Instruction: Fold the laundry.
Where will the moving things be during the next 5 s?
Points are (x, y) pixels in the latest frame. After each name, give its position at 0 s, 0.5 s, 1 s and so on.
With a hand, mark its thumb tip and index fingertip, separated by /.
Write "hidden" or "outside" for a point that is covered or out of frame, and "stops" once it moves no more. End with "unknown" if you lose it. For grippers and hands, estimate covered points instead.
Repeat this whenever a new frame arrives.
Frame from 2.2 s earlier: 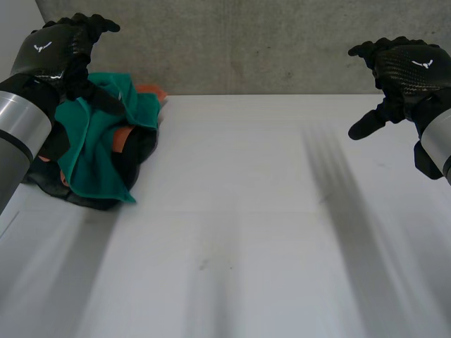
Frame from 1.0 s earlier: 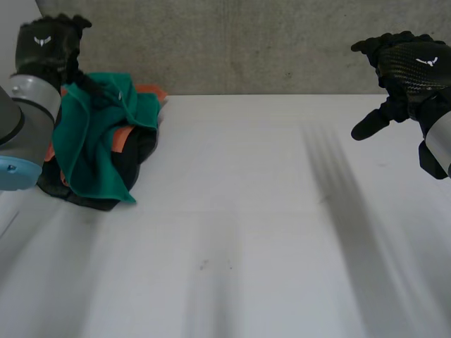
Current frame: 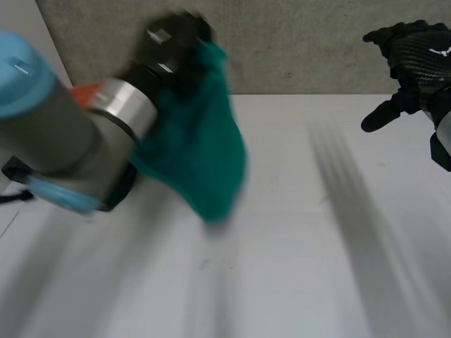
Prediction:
green towel: (194, 137) (266, 234) (266, 234) (262, 232) (240, 226) (218, 219) (223, 217) (269, 221) (278, 222) (280, 215) (308, 178)
left robot hand: (199, 74)/(210, 39) (232, 188)/(254, 132) (234, 218)/(246, 177) (232, 240)/(237, 211) (211, 231)/(220, 200) (190, 222)/(203, 190) (180, 212)/(195, 176) (185, 201)/(199, 159) (167, 226)/(182, 175) (150, 251)/(166, 191) (178, 230)/(188, 182)
right robot hand: (364, 127)/(365, 39) (362, 169)/(342, 102) (314, 184)/(291, 142) (273, 194)/(248, 172) (257, 188)/(232, 165) (241, 181)/(217, 158) (255, 187)/(232, 159) (314, 213)/(293, 173) (333, 226)/(314, 192) (342, 212)/(327, 190) (368, 105)/(361, 88)

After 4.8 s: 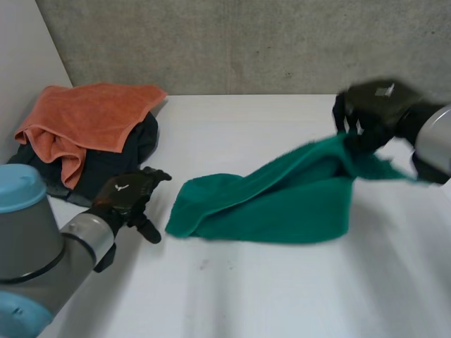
green towel: (289, 196) (337, 151) (276, 201) (271, 193) (265, 186) (262, 179) (269, 178) (276, 202) (271, 185) (263, 142) (278, 177)
left robot hand: (157, 240)/(170, 178) (210, 215)/(215, 187) (171, 163)/(182, 139) (162, 181)/(177, 146) (152, 200)/(172, 153) (143, 209)/(165, 158) (139, 184)/(149, 160) (132, 163)/(140, 147) (136, 147)/(143, 129) (147, 138)/(151, 119) (147, 161)/(156, 141)
right robot hand: (350, 146)/(341, 131) (397, 44)/(391, 24) (395, 156)/(383, 145) (393, 167)/(381, 154) (391, 177)/(380, 163) (390, 183)/(381, 168) (396, 174)/(388, 160) (411, 182)/(400, 170) (402, 178)/(390, 164) (376, 162)/(366, 144) (376, 192)/(360, 158)

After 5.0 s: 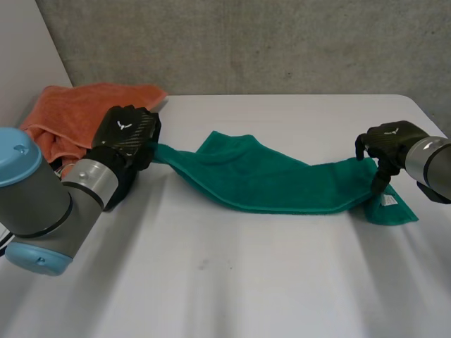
green towel: (278, 177) (272, 175) (271, 175) (250, 169) (244, 179) (243, 174) (253, 172) (289, 176) (278, 85) (266, 187) (275, 209)
left robot hand: (147, 161)/(156, 141) (145, 138)/(151, 120) (144, 134)/(150, 116) (121, 97)/(125, 78) (129, 103)/(133, 86) (122, 106)/(126, 89) (115, 114)/(119, 97) (130, 130)/(138, 112) (117, 68)/(124, 48) (136, 223)/(149, 202) (142, 194)/(159, 176)
right robot hand: (376, 192)/(360, 158) (347, 198)/(331, 174) (346, 207)/(330, 181) (401, 135)/(390, 115) (361, 197)/(346, 167) (355, 194)/(343, 167) (389, 155)/(379, 139) (426, 131)/(415, 117) (441, 58)/(434, 39) (419, 209)/(408, 194) (423, 202)/(411, 185)

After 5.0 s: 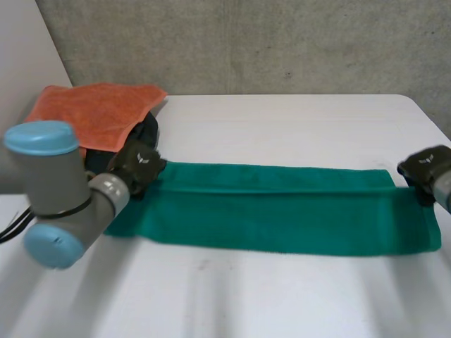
green towel: (275, 209) (282, 196) (282, 196) (308, 202) (261, 200) (242, 201) (254, 212) (262, 220) stops
left robot hand: (142, 194)/(159, 176) (171, 159)/(192, 121) (167, 179)/(191, 127) (155, 175)/(180, 119) (140, 188)/(163, 130) (148, 190)/(171, 129) (159, 188)/(181, 124) (191, 205)/(211, 140) (243, 221)/(270, 155) (258, 208)/(312, 138) (262, 210)/(322, 140)
right robot hand: (423, 202)/(411, 185) (390, 161)/(380, 130) (403, 237)/(384, 196) outside (190, 208)/(171, 187) (273, 222)/(256, 199) (284, 248)/(256, 214) (261, 250)/(232, 198) (295, 237)/(283, 174) (302, 257)/(293, 196) (296, 241)/(287, 201)

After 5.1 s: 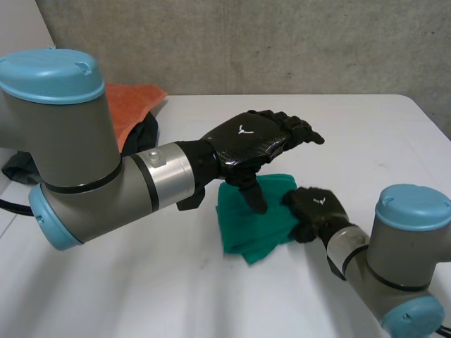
green towel: (261, 217) (277, 201) (344, 149) (416, 140) (417, 145) stops
orange towel: (88, 125) (88, 125) (88, 125) (88, 125) (88, 125) (89, 120) (122, 131) (239, 191) (262, 203) (262, 203) (267, 202)
left robot hand: (262, 211)/(323, 142) (260, 211)/(319, 142) (261, 202)/(320, 130) (261, 196)/(320, 123) (175, 143)/(202, 72) (104, 92)/(108, 46) (131, 95)/(138, 69) (285, 169)/(306, 119) (192, 177)/(216, 128) (126, 211)/(149, 178) (128, 187)/(144, 165)
right robot hand: (295, 236)/(285, 201) (303, 221)/(297, 184) (370, 154)/(367, 131) (443, 143)/(445, 122) (364, 189)/(343, 129) (356, 217)/(330, 156) (354, 242)/(327, 179) (384, 213)/(373, 147) (386, 237)/(371, 176) (384, 267)/(363, 220) (391, 252)/(373, 214)

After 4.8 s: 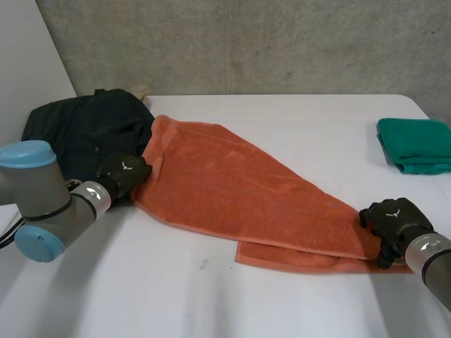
orange towel: (262, 203) (275, 201) (287, 199) (300, 197) (288, 107) (278, 34) (260, 154) (283, 192) (297, 146) (322, 146) (275, 176)
left robot hand: (132, 196)/(149, 173) (122, 174)/(135, 153) (112, 152)/(121, 134) (102, 130)/(107, 115) outside outside (134, 169)/(143, 144) (111, 234)/(137, 197) (169, 230)/(191, 174) (191, 209)/(199, 175) (125, 165)/(128, 138)
right robot hand: (382, 265)/(364, 224) (404, 233)/(388, 199) (426, 201)/(412, 175) (448, 169)/(437, 150) outside outside (386, 175)/(372, 150) (444, 241)/(411, 209) (406, 96)/(383, 69) outside (450, 134)/(439, 113)

